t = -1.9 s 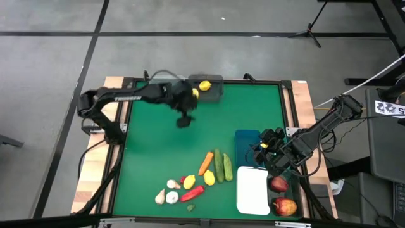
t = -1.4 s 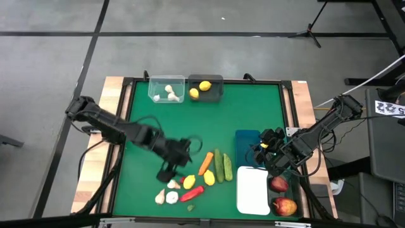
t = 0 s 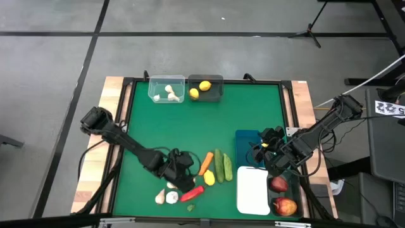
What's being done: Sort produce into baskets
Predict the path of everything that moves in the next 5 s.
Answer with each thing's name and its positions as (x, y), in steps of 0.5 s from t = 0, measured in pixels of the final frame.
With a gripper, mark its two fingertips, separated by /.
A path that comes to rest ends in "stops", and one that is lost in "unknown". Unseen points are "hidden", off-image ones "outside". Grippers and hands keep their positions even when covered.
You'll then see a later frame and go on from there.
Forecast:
yellow lemon: (189, 182) (190, 181) (189, 181) (187, 181) hidden hidden hidden hidden hidden hidden (206, 84)
robot's left gripper: (190, 164)/(195, 176) (187, 171)/(193, 182) (186, 171)/(192, 182) (187, 173)/(190, 186) (184, 172)/(185, 186) (183, 171)/(186, 184) (185, 171)/(188, 181) (189, 160)/(191, 169) (203, 102)/(209, 109) (200, 71)/(207, 74) (208, 79)/(214, 84)

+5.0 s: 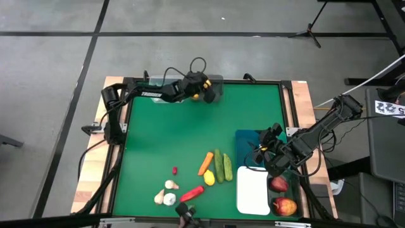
yellow lemon: (206, 84) (215, 90) stops
yellow lemon: (209, 178) (209, 178) (209, 178) (209, 178) (209, 177) (210, 173) (215, 154) (214, 100) (203, 85) (197, 83) (197, 84)
robot's left gripper: (208, 79)/(214, 84) (208, 82)/(215, 90) (219, 153)/(214, 165) (217, 170)/(210, 182) (215, 174)/(207, 185) (214, 171)/(208, 179) (219, 154)/(216, 164) (212, 96)/(216, 105) (198, 72)/(205, 79) (205, 89)/(211, 99) (195, 103)/(200, 118)
robot's right gripper: (248, 142)/(255, 132) (248, 144)/(255, 133) (248, 144)/(255, 133) (248, 144)/(255, 133) (248, 144)/(255, 133) (248, 144)/(255, 133) (248, 144)/(255, 133) (248, 143)/(255, 133) (248, 143)/(255, 133) (244, 148)/(251, 137) (216, 157)/(221, 146)

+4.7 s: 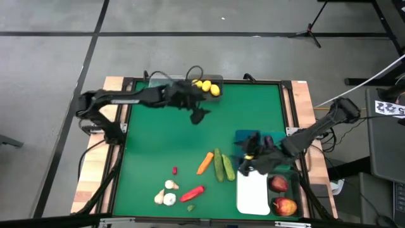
long dark green cucumber: (218, 165) (218, 165) (218, 165) (218, 165) (217, 162) (226, 153) (243, 140) (244, 143) (243, 147) stops
robot's left gripper: (206, 100)/(210, 112) (190, 104)/(195, 120) (187, 107)/(192, 122) (188, 107)/(192, 122) (188, 107)/(192, 122) (186, 108)/(191, 123) (185, 110)/(190, 124) (191, 115)/(196, 129) (221, 157)/(216, 172) (231, 152)/(230, 167) (231, 151)/(232, 166)
robot's right gripper: (230, 155)/(235, 143) (215, 159)/(221, 149) (217, 165)/(225, 155) (216, 170)/(224, 161) (218, 168)/(223, 163) (228, 156)/(234, 148) (247, 141)/(254, 136) (245, 145)/(252, 139) (252, 148)/(258, 139) stops

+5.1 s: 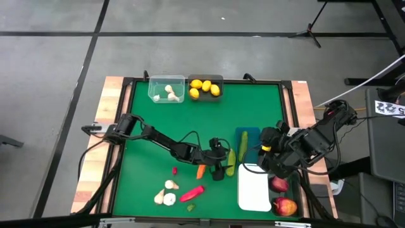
light green cucumber: (232, 162) (232, 162) (232, 162) (230, 163) (228, 163) (228, 163) (228, 162) (226, 161) (224, 159) (232, 143) (246, 132)
orange carrot: (202, 165) (202, 165) (202, 165) (169, 151) (147, 142) stops
robot's left gripper: (230, 151)/(232, 166) (230, 152)/(233, 166) (228, 152)/(231, 165) (200, 137)/(206, 149) (226, 156)/(221, 170) (229, 153)/(223, 165) (230, 156)/(222, 167) (229, 157)/(224, 165) (224, 158)/(222, 163) (229, 135)/(229, 142) (243, 133)/(244, 139)

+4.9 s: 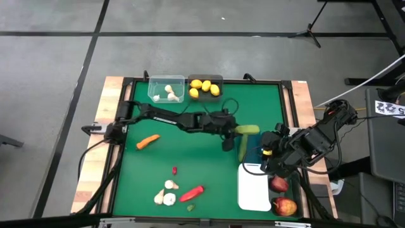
light green cucumber: (246, 130) (246, 142) (250, 139) (252, 140) (252, 144) stops
orange carrot: (147, 142) (147, 142) (147, 142) (147, 142) (147, 142) (147, 142) (147, 142) (147, 142) (147, 142) (147, 143) (162, 144)
robot's left gripper: (241, 129)/(242, 136) (242, 138)/(241, 144) (246, 135)/(244, 141) (253, 139)/(250, 145) (249, 137)/(244, 144) (231, 136)/(226, 146) (185, 151)/(182, 165) (161, 138)/(166, 148) (146, 136)/(154, 143) (146, 141)/(152, 148) (154, 147)/(156, 149)
robot's right gripper: (258, 154)/(262, 143) (258, 154)/(262, 143) (258, 154)/(262, 143) (257, 153)/(262, 142) (258, 153)/(262, 142) (258, 153)/(262, 142) (256, 150)/(260, 139) (256, 148)/(259, 137) stops

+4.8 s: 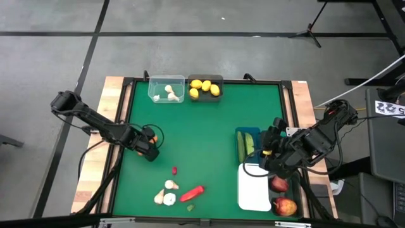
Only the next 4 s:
orange carrot: (147, 145) (184, 142) (220, 144) (249, 167) (254, 180) (251, 190) (249, 193) stops
robot's left gripper: (148, 145)/(152, 148) (179, 142)/(181, 145) (224, 145)/(225, 148) (253, 168)/(253, 172) (255, 180)/(254, 184) (255, 178)/(251, 186) (223, 168)/(219, 179) (196, 184)/(196, 196) (195, 186)/(197, 196)

